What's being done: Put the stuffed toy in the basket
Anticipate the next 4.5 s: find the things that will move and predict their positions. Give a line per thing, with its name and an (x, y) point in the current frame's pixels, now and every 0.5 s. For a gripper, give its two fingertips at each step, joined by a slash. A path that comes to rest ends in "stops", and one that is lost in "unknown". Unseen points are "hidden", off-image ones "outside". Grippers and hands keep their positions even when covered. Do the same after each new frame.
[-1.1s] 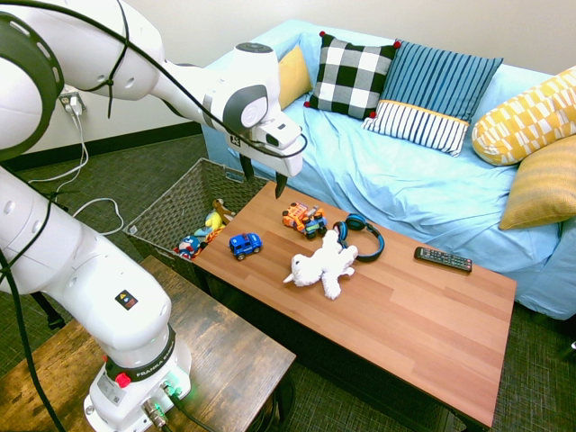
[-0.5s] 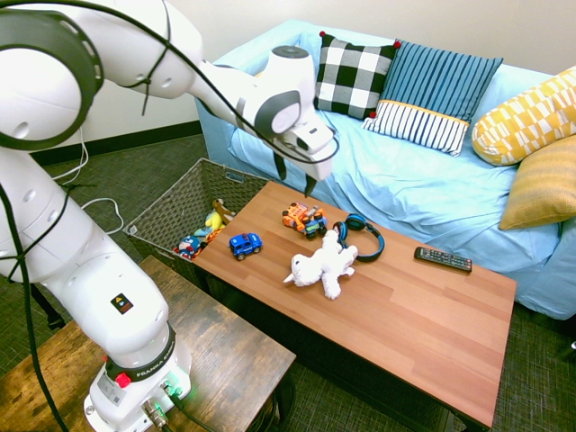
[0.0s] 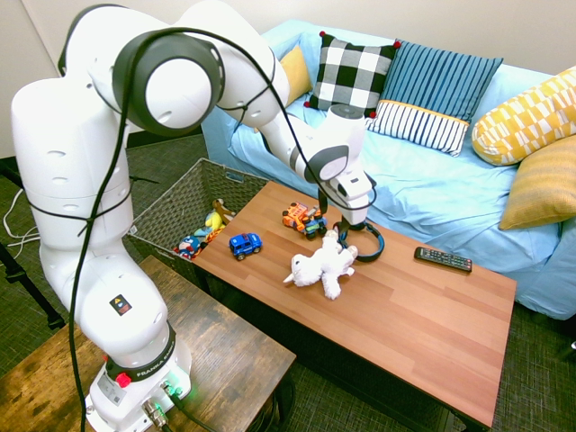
white stuffed animal: (324, 265) (324, 265) (324, 265) (324, 265) (325, 266) (315, 229) (302, 179) (253, 144) (205, 149) (200, 157)
gripper: (341, 235)/(325, 216) (329, 262)/(316, 243) (325, 274)/(313, 256) (326, 277)/(315, 258) (324, 273)/(316, 261) (330, 255)/(325, 251) (314, 179)/(311, 176) (249, 138)/(246, 137) (200, 150)/(197, 149) (201, 155)/(197, 154)

